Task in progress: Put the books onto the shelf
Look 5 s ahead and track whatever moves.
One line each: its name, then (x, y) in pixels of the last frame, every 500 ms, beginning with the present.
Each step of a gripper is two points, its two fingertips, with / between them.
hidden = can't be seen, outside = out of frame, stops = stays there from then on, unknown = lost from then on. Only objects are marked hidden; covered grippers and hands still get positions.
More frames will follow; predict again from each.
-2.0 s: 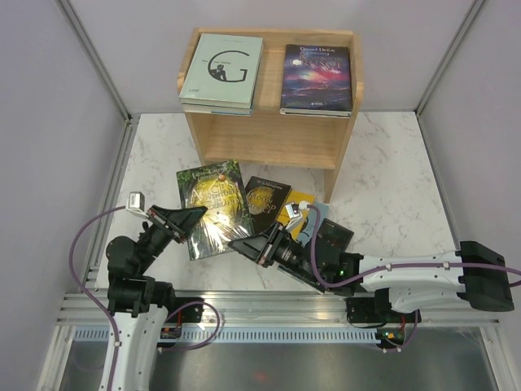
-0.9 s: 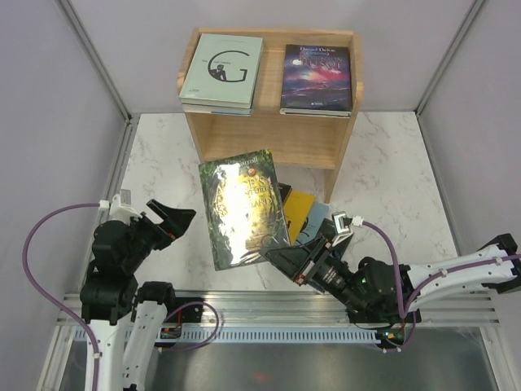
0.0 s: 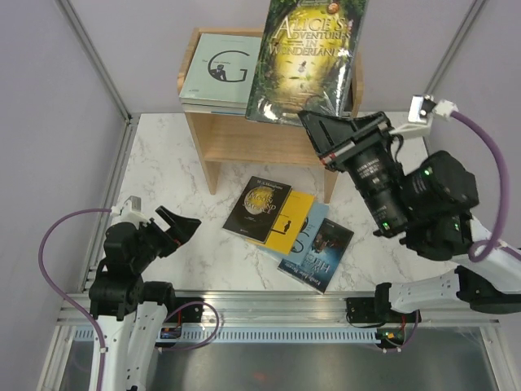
green Alice in Wonderland book: (307, 54) (293, 76) (318, 77) (319, 77) (320, 77) (320, 77) (318, 79) (315, 81) (315, 79) (314, 74) (314, 70)
robot's left gripper: (180, 233)/(198, 220) (181, 233)/(199, 221) (181, 233)/(199, 221) (181, 233)/(199, 221) (181, 233)/(199, 221) (181, 233)/(199, 221) (181, 233)/(199, 221) (181, 233)/(199, 221) (181, 233)/(199, 221) (182, 233)/(199, 221) (198, 232)/(214, 220)
robot's right gripper: (304, 109)/(306, 111) (302, 104)/(303, 107) (329, 103)/(328, 107) (333, 92)/(331, 101) (342, 106)/(336, 127) (338, 121)/(337, 127) (333, 115)/(332, 116) (333, 123)/(333, 123) (326, 119)/(326, 119) (318, 106)/(318, 106) (334, 145)/(335, 148)

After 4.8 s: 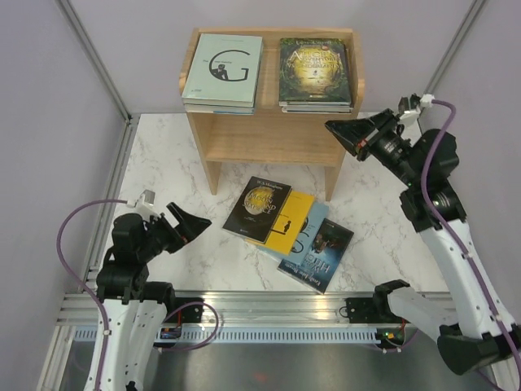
green Alice in Wonderland book: (314, 70) (314, 70) (314, 70) (319, 68) (333, 66) stops
black Moon and Sixpence book: (257, 209) (257, 209) (257, 209) (256, 209) (252, 209) (265, 224) (271, 234) (272, 239) (267, 234) (265, 232) (264, 228)
yellow book: (280, 218) (280, 218) (280, 218) (280, 219) (278, 219) (291, 229) (297, 232) stops
light blue book: (293, 228) (293, 228) (293, 228) (293, 228) (293, 228) (305, 235) (310, 236) stops
dark blue book: (316, 252) (316, 252) (316, 252) (316, 252) (316, 252) (328, 257) (335, 260) stops
wooden shelf: (272, 108) (272, 108) (272, 108) (277, 107) (289, 104) stops
robot's left gripper: (193, 232)/(209, 221) (205, 224)/(221, 210) (215, 208)/(232, 196) (226, 196)/(242, 186) (237, 201)/(254, 195) (250, 223)/(263, 221) (274, 266)/(279, 260) (272, 266)/(277, 263) (265, 249)/(272, 249) (256, 232)/(262, 232) (258, 233)/(264, 233)
robot's right gripper: (329, 122)/(329, 122) (296, 203)/(302, 208) (280, 207)/(290, 213) (266, 209)/(279, 215) (263, 213)/(275, 219) (280, 225)/(292, 232) (277, 234)/(288, 240) (284, 240)/(292, 244) (276, 235)/(288, 239) (272, 238)/(281, 241) (273, 237)/(279, 238)

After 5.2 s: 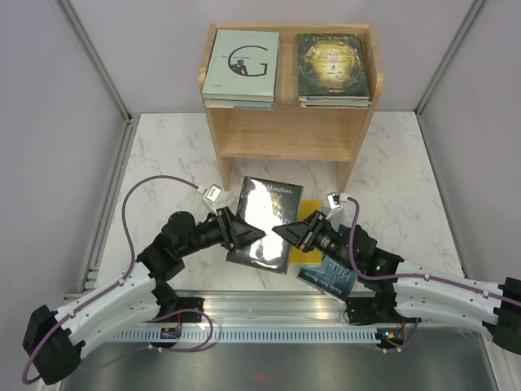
black Moon and Sixpence book: (265, 225) (266, 227) (268, 230) (268, 236) (259, 225) (257, 219) (266, 203) (263, 176) (250, 141) (247, 132) (248, 131)
robot's left gripper: (260, 233)/(265, 233) (251, 231)/(260, 234) (254, 231)/(256, 231) (254, 232)/(254, 232) (244, 223)/(245, 222) (241, 217)/(242, 217) (223, 216)/(238, 212) (215, 221)/(229, 218) (219, 235)/(233, 233) (221, 240)/(235, 237) (223, 240)/(237, 237)
robot's right gripper: (273, 228)/(276, 229) (284, 231)/(285, 231) (276, 231)/(278, 232) (269, 231)/(279, 234) (264, 247)/(270, 250) (274, 243)/(274, 243) (282, 232)/(283, 233) (277, 190)/(278, 192) (260, 149)/(261, 151) (251, 133)/(260, 145) (272, 144)/(292, 159)

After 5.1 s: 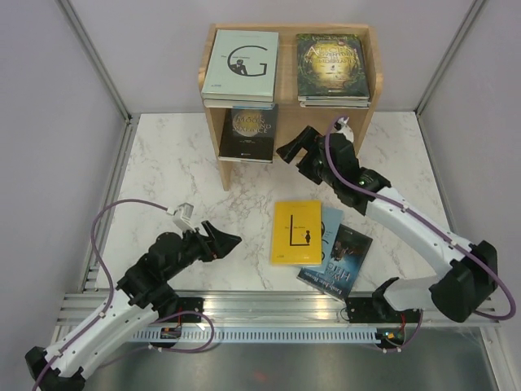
yellow book: (296, 232) (296, 232) (296, 232) (292, 232) (288, 233) (275, 214) (271, 212) (270, 210) (270, 201) (266, 169) (259, 138)
robot's left gripper: (225, 240)/(240, 237) (245, 249)/(260, 244) (272, 236)/(283, 231) (277, 242)/(281, 239) (273, 240)/(274, 240) (258, 223)/(258, 223) (254, 221)/(254, 221) (252, 218)/(252, 218) (247, 225)/(255, 220) (231, 230)/(243, 227) (231, 247)/(244, 244)
robot's right gripper: (280, 150)/(301, 165) (313, 217)/(335, 227) (305, 224)/(324, 232) (302, 223)/(315, 229) (298, 224)/(316, 231) (297, 230)/(308, 235) (283, 246)/(286, 246) (286, 242)/(286, 242) (285, 235)/(285, 235) (272, 199)/(272, 199) (257, 154)/(258, 155)

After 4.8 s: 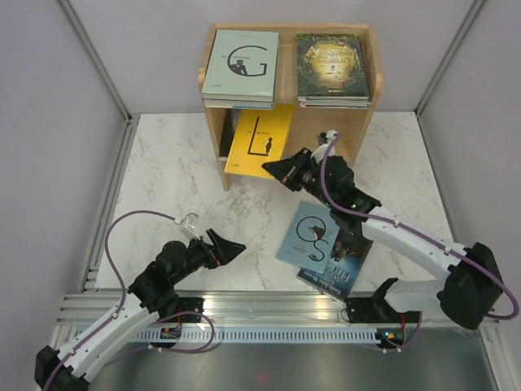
yellow book: (260, 140) (255, 133) (252, 128) (252, 128) (252, 129) (252, 129) (252, 129) (252, 129) (252, 129) (252, 127) (253, 124)
light blue book: (310, 236) (310, 236) (310, 236) (310, 236) (310, 236) (308, 236) (301, 234) (291, 232) (280, 229) (281, 233) (286, 240)
robot's left gripper: (231, 249)/(244, 245) (232, 245)/(245, 242) (233, 244)/(245, 241) (233, 244)/(246, 241) (239, 252)/(256, 248) (266, 235)/(281, 233) (275, 232)/(287, 232) (281, 234)/(290, 233) (273, 225)/(284, 225) (261, 209)/(281, 209) (263, 219)/(279, 220)
robot's right gripper: (266, 166)/(266, 166) (255, 141)/(258, 144) (249, 133)/(265, 148) (269, 146)/(291, 159) (318, 186)/(343, 197) (323, 235)/(348, 246) (306, 225)/(319, 235) (301, 232)/(308, 240) (296, 227)/(307, 235) (289, 221)/(303, 229) (279, 218)/(290, 225)

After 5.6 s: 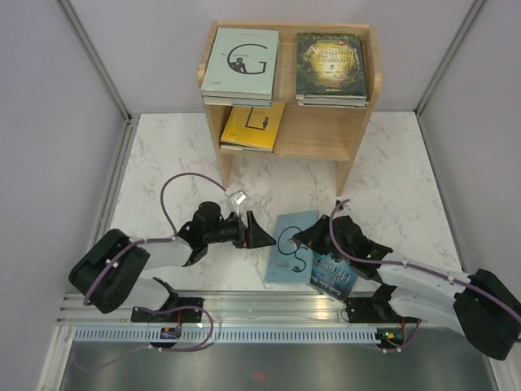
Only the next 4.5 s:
light blue book: (292, 248) (288, 243) (284, 242) (279, 237) (272, 226) (268, 224) (269, 219) (261, 204) (262, 181) (259, 152)
robot's left gripper: (264, 240)/(275, 241) (262, 238)/(272, 239) (273, 237)/(273, 237) (268, 235)/(268, 235) (261, 226)/(261, 226) (257, 222)/(257, 222) (258, 219)/(259, 218) (232, 219)/(247, 217) (221, 227)/(236, 227) (224, 243)/(240, 241)
robot's right gripper: (296, 236)/(297, 237) (292, 231)/(293, 232) (287, 228)/(288, 229) (293, 225)/(290, 230) (284, 247)/(284, 250) (283, 251)/(284, 252) (287, 248)/(288, 249) (280, 229)/(281, 230) (284, 212)/(286, 213) (282, 170)/(283, 171)

